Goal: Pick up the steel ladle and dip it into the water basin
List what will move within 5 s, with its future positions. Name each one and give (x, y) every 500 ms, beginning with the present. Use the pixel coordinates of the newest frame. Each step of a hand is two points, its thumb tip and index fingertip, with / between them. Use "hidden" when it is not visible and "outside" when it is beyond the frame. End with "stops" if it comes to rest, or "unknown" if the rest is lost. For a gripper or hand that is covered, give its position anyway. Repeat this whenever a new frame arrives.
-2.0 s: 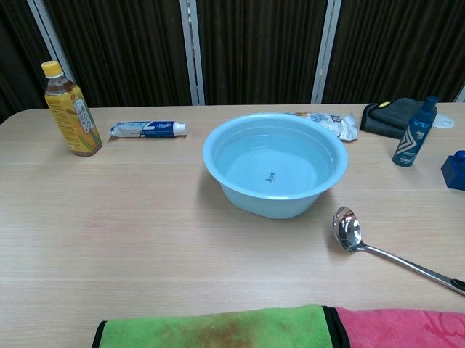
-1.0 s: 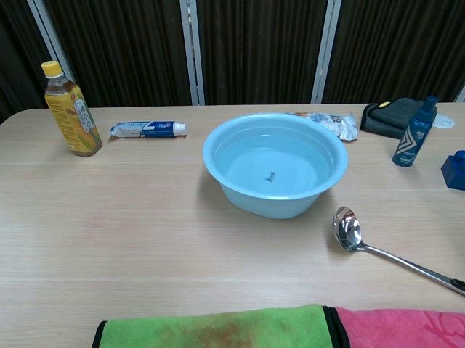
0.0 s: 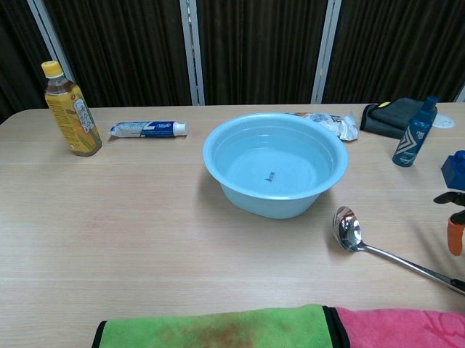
steel ladle: (396, 257) (396, 257) (396, 257) (396, 257) (396, 257) (396, 258) (395, 262) (403, 277) (407, 274) (412, 267) (421, 266)
right robot hand: (464, 284)/(456, 254) (462, 288)/(442, 261) (455, 287)/(433, 262) (449, 287)/(427, 262) (441, 287)/(422, 263) (435, 285)/(421, 266) (434, 284)/(424, 270) (433, 281)/(429, 271) (441, 275)/(435, 267) (464, 259)/(460, 250) (464, 248)/(464, 239)

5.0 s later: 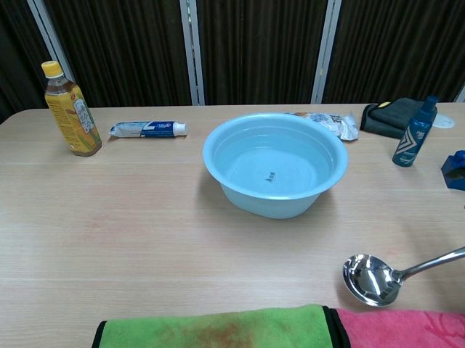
steel ladle: (421, 266) (421, 242) (418, 187) (405, 152) (360, 153) (329, 146) (318, 145) (309, 153) (302, 163) (302, 169) (305, 170)
right robot hand: (464, 248)/(464, 239) (464, 220)/(464, 211) (464, 165)/(464, 157) (462, 122)/(461, 113) (409, 128)/(402, 122) (367, 127)/(361, 122) (351, 129)/(345, 124) (340, 139)/(335, 134) (334, 151)/(330, 146) (333, 158)/(329, 152) (335, 160)/(330, 154)

